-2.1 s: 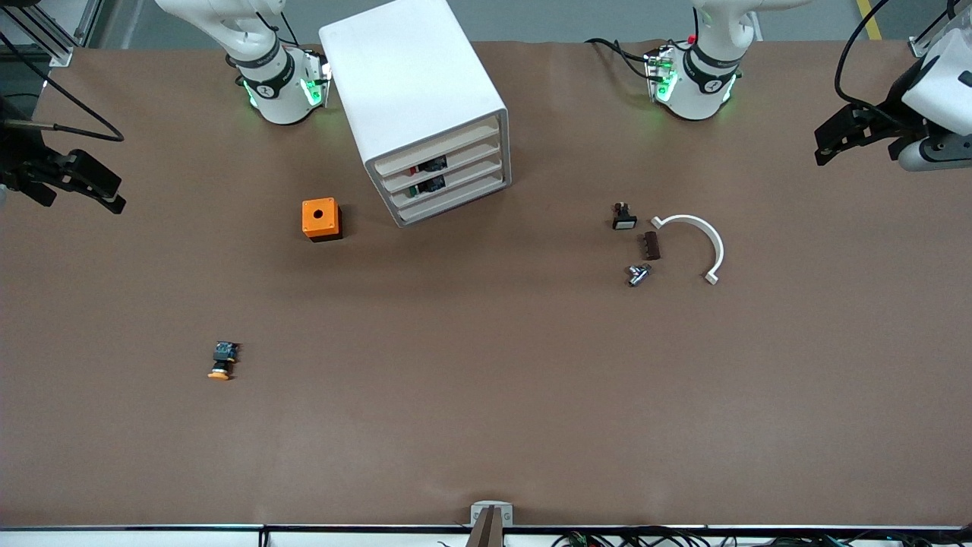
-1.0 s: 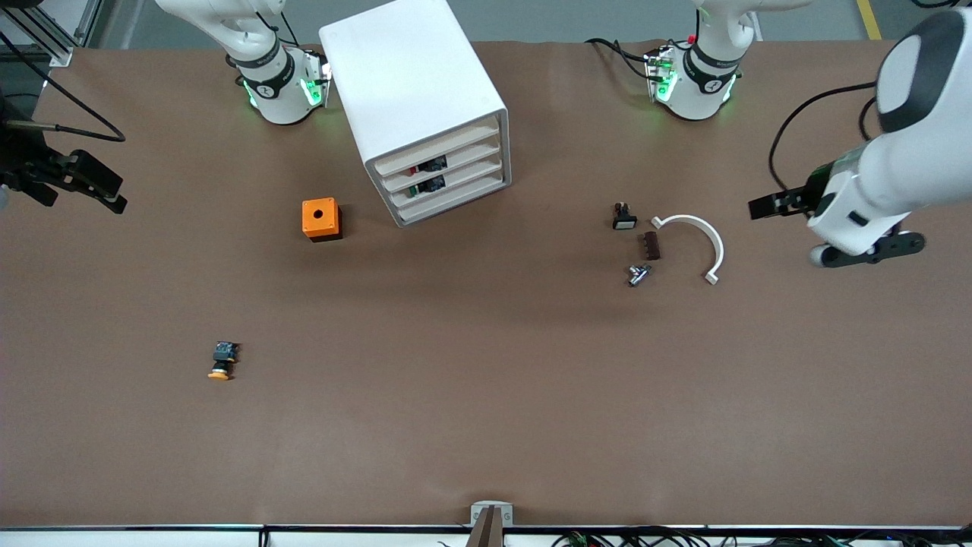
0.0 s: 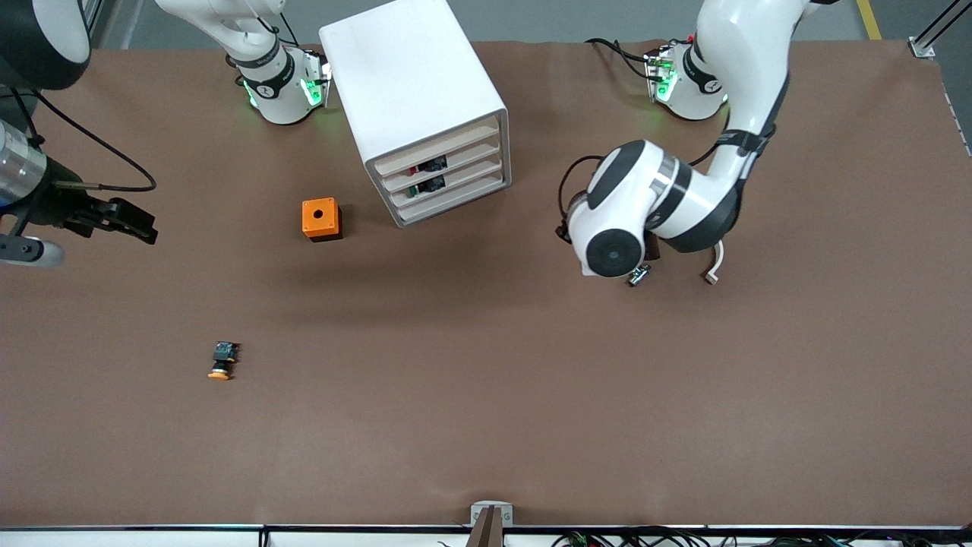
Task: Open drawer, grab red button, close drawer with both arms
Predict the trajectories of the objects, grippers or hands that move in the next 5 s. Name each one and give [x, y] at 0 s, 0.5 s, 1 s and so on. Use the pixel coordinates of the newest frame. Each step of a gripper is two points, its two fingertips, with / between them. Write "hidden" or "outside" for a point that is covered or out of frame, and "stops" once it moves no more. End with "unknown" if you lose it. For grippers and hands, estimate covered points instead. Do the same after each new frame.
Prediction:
white drawer: [421, 122] [421, 122] [421, 122] [421, 122] [421, 122] [421, 122] [430, 143] [450, 183] [454, 191] stops
red push button: [428, 166] [428, 166] [428, 166] [428, 166] [428, 166] [428, 166] [439, 188] [460, 229] [463, 237] stops
robot's left gripper: [568, 214]/[594, 177] [535, 199]/[546, 161] [511, 195]/[507, 164] [490, 185]/[485, 161] [474, 167]/[469, 144] [467, 160]/[466, 153] [474, 178]/[473, 173] [503, 227]/[503, 221] [513, 251]/[513, 224] [567, 283]/[564, 246] [580, 285]/[588, 243]
robot's right gripper: [94, 232]/[152, 238] [146, 256]/[195, 262] [209, 270]/[252, 286] [252, 275]/[289, 299] [266, 273]/[298, 301] [279, 272]/[307, 305] [301, 269]/[327, 305] [343, 262]/[366, 300] [405, 243]/[428, 281] [436, 214]/[459, 250] [449, 216]/[468, 251]

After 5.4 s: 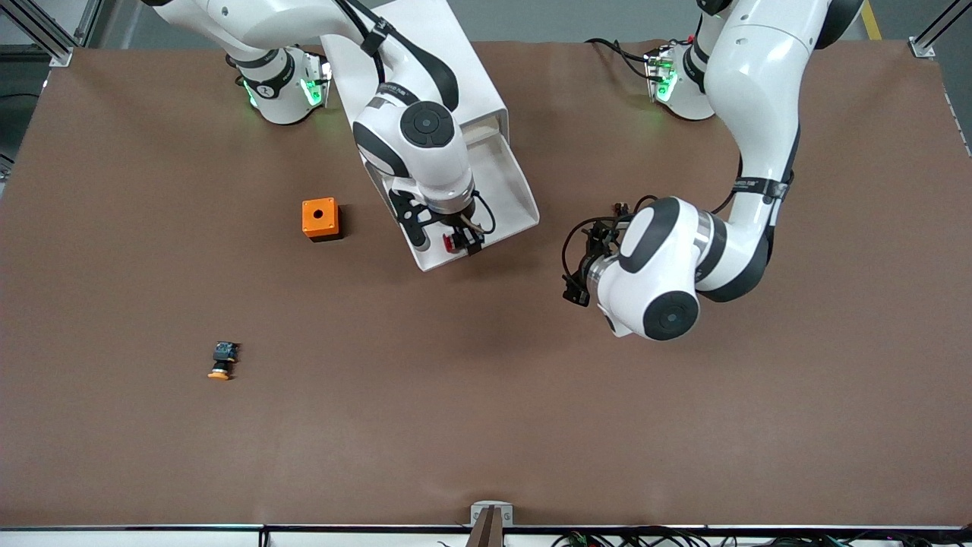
white drawer: [454, 191] [454, 191] [454, 191] [451, 184] [433, 148] [423, 126] stops
red push button: [463, 237] [462, 240] [433, 253] [351, 296] [275, 338] [263, 358] [270, 364] stops
robot's left gripper: [567, 276]/[584, 234] [550, 271]/[582, 238] [515, 273]/[551, 249] [484, 251]/[523, 236] [453, 214]/[492, 202] [438, 186]/[476, 173] [444, 197]/[482, 180] [563, 255]/[607, 232] [668, 239]/[723, 222] [757, 224]/[817, 211] [788, 206]/[853, 198]
robot's right gripper: [456, 223]/[470, 249] [460, 232]/[468, 248] [434, 242]/[447, 257] [347, 286]/[368, 294] [256, 333]/[277, 335] [264, 355]/[282, 355] [261, 361]/[278, 361] [254, 364]/[280, 364] [197, 368]/[242, 368] [116, 320]/[173, 321] [77, 243]/[139, 247]

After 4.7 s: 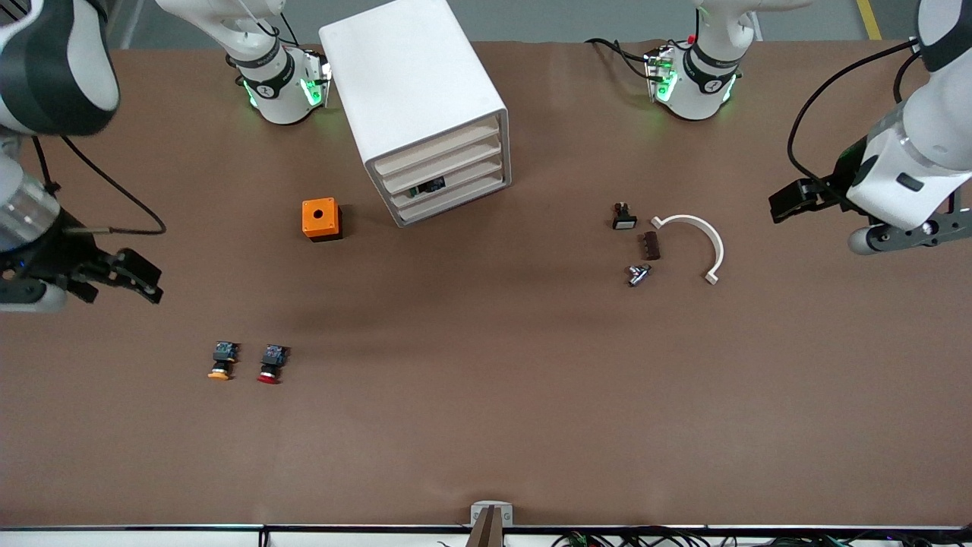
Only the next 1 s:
robot's left gripper: [776, 217]/[838, 206] [801, 203]/[867, 197] [821, 179]/[887, 171]
robot's right gripper: [97, 297]/[157, 298] [74, 230]/[137, 234] [81, 217]/[142, 222]

